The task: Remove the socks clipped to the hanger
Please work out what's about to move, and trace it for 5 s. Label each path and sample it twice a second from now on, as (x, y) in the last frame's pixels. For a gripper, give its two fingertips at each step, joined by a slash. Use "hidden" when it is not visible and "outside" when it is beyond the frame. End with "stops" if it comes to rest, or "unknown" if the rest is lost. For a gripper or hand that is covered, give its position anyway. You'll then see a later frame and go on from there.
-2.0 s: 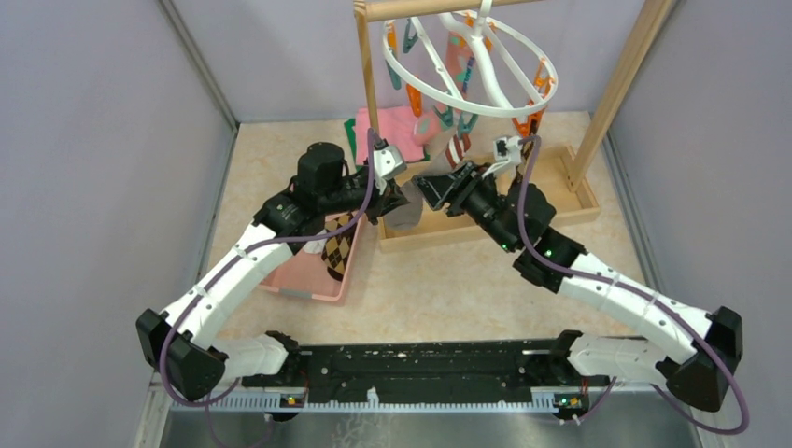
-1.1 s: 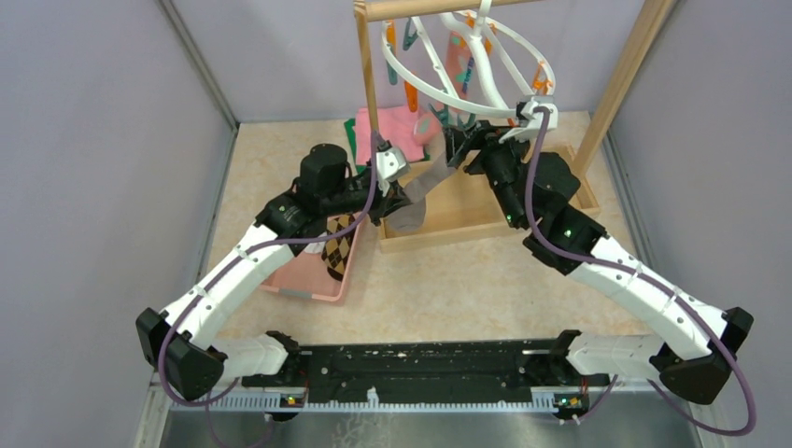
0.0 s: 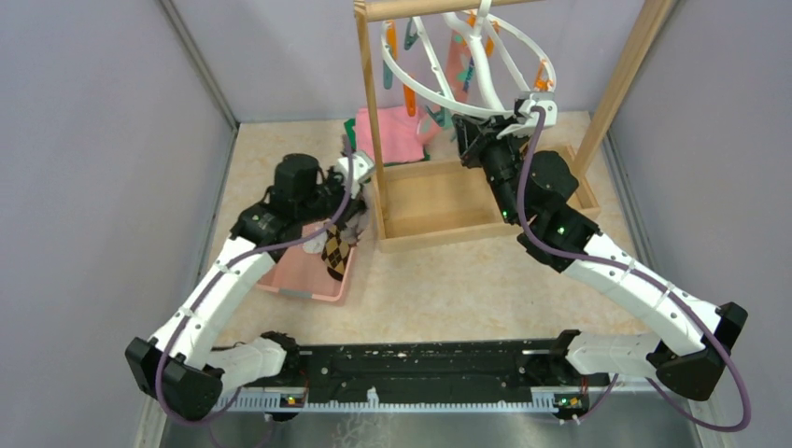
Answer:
grey sock with striped cuff: (354, 219) (309, 251) (315, 256) stops
brown argyle sock: hidden hidden (521, 155) (522, 160) (507, 172) (484, 190) (456, 198) (413, 192) (413, 181) stops
white sock with black stripes: hidden hidden hidden hidden hidden hidden (523, 137) (515, 155) stops
pink sock with green patches: (449, 87) (471, 77) (457, 84) (456, 87) (461, 87) (457, 89) (481, 91) (500, 101) stops
robot's left gripper: (366, 203)/(366, 203) (297, 220)/(314, 232) (305, 177)/(335, 194) (317, 171)/(345, 188) (325, 176)/(349, 195) (330, 178)/(352, 198) (337, 181)/(356, 203) (356, 192)/(368, 218) (384, 200)/(392, 233) (390, 196)/(399, 224) (391, 207)/(391, 207)
robot's right gripper: (459, 115)/(463, 115) (451, 118)/(456, 118) (447, 178)/(480, 177) (506, 174)/(542, 183) (507, 170)/(508, 170) (477, 191)/(478, 191) (446, 207)/(446, 207) (395, 202)/(396, 202) (386, 192)/(387, 192) (377, 197)/(378, 197) (380, 196)/(389, 197)

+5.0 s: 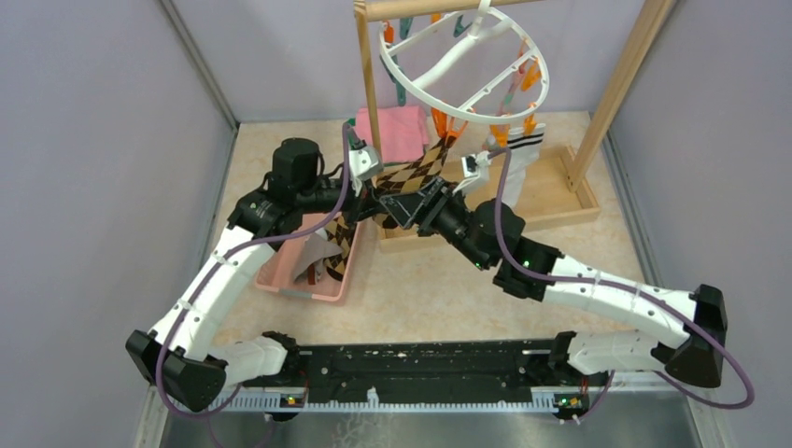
brown argyle sock: (408, 182) (408, 179) (417, 188) (421, 191) (422, 191) (380, 210) (313, 210) (298, 235) stops
white sock with black stripes: (517, 161) (511, 163) hidden (497, 179) (519, 157) hidden hidden hidden (530, 155) (511, 169) (495, 173)
robot's left gripper: (391, 206)/(391, 206) (390, 199)/(390, 199) (401, 210)/(401, 210) (407, 213)/(407, 213) (410, 216)/(410, 216) (391, 219)/(391, 219) (306, 213)/(306, 213) (279, 234)/(306, 252) (288, 189)/(316, 205) (296, 186)/(322, 202) (298, 186)/(323, 204)
robot's right gripper: (382, 197)/(395, 198) (443, 192)/(470, 194) (446, 129)/(476, 131) (453, 119)/(480, 121) (451, 118)/(468, 119) (454, 116)/(461, 117) (447, 126)/(454, 127) (427, 144)/(460, 145) (478, 197)/(517, 204) (513, 173)/(550, 182) (508, 163)/(509, 163)

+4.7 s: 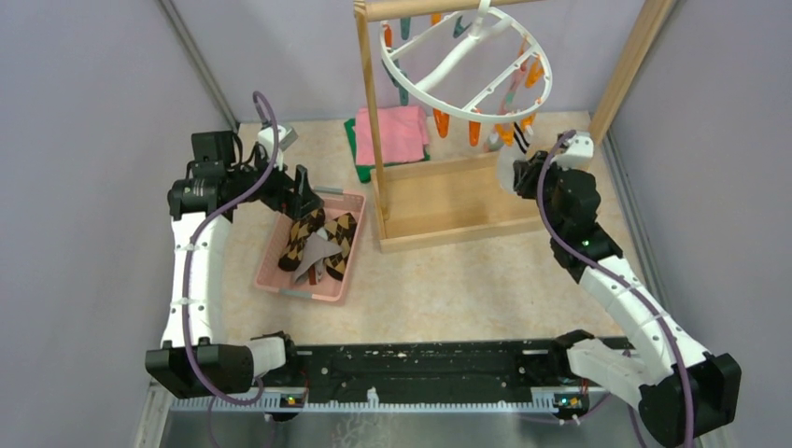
white sock with black stripes: (512, 161) (479, 183) (436, 174) (409, 169) (413, 179) (423, 197) (419, 200) (418, 200) (420, 196) (422, 193) (406, 203)
pink sock with green patches: (507, 101) (506, 103) (508, 120) (508, 132) (506, 136) (510, 133) (508, 134) hidden hidden hidden hidden
robot's left gripper: (297, 185)/(323, 202) (301, 185)/(325, 205) (337, 183)/(354, 213) (388, 174)/(399, 207) (397, 173)/(410, 208) (398, 183)/(407, 222) (417, 188)/(422, 215) (419, 198)/(419, 198) (422, 201)/(422, 201) (422, 197)/(422, 197) (409, 198)/(409, 198)
robot's right gripper: (517, 161)/(524, 162) (479, 177)/(480, 177) (422, 179)/(423, 179) (393, 152)/(394, 152) (399, 177)/(399, 177) (419, 185)/(420, 185) (409, 187)/(410, 188) (424, 187)/(449, 190) (437, 138)/(470, 139) (450, 125)/(463, 126) (458, 123)/(460, 124)

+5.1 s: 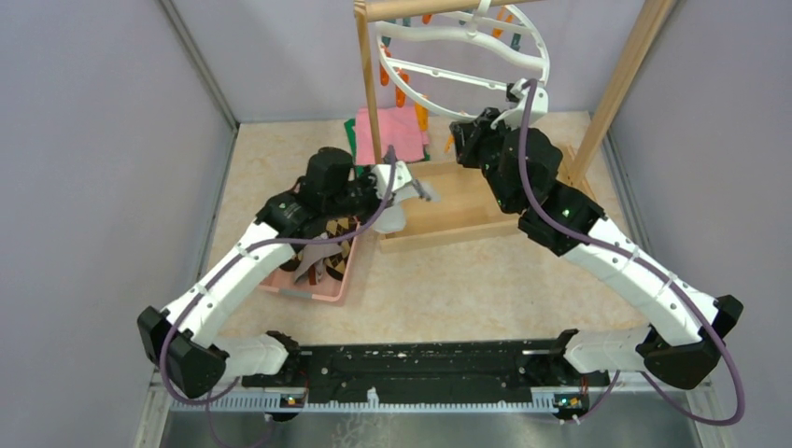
white sock with black stripes: (400, 207) (325, 244) stops
pink sock with green patches: hidden hidden (510, 135) (510, 139) (510, 145) (517, 161) (495, 195) (457, 199) (434, 196) stops
white round clip hanger: (463, 62) (467, 61) (470, 62) (468, 62) (469, 62) (477, 61) (468, 62) (474, 61) stops
robot's left gripper: (391, 201)/(391, 201) (318, 228)/(318, 228) (295, 204)/(324, 225) (308, 183)/(333, 206) (316, 195)/(338, 219) (321, 193)/(341, 217) (335, 200)/(351, 224) (383, 208)/(392, 238) (409, 202)/(417, 233) (417, 216)/(417, 216) (414, 214)/(414, 214)
robot's right gripper: (457, 123)/(459, 123) (442, 134)/(464, 136) (482, 190)/(521, 198) (508, 161)/(542, 174) (503, 138)/(528, 143) (521, 138)/(522, 138) (492, 173)/(493, 173) (449, 195)/(449, 195) (424, 190)/(425, 190) (417, 193)/(422, 193) (459, 173)/(483, 170)

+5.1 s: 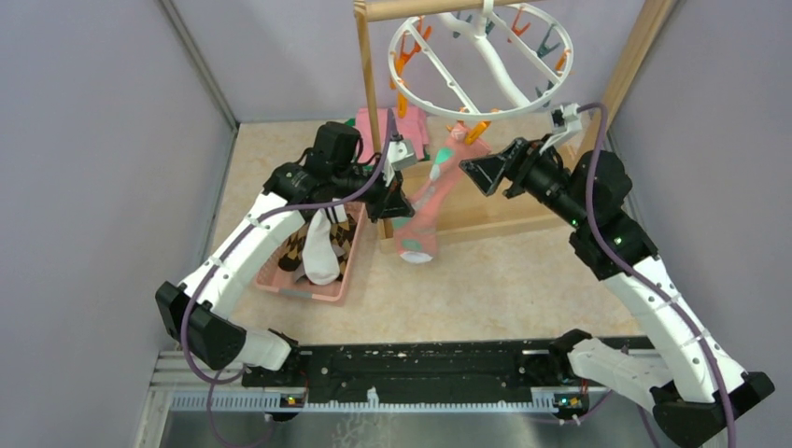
pink sock with green patches: (432, 197) (431, 197) (429, 197) (398, 197) (321, 206) (311, 240) (304, 252) (303, 255) (302, 257) (300, 253) (303, 249)
robot's left gripper: (414, 212)/(414, 212) (412, 213)/(412, 213) (411, 213)/(411, 213) (383, 200)/(383, 200) (308, 192)/(308, 192) (294, 235)/(298, 238) (260, 227)/(292, 244) (265, 212)/(298, 221) (288, 220)/(317, 225) (293, 221)/(322, 225) (301, 207)/(331, 215)
robot's right gripper: (462, 161)/(486, 156) (467, 130)/(484, 124) (470, 125)/(476, 122) (473, 124)/(475, 124) (483, 126)/(486, 126) (479, 132)/(506, 131) (489, 172)/(520, 176) (533, 216)/(569, 231) (564, 223)/(600, 242) (556, 217)/(590, 233) (549, 210)/(586, 221)

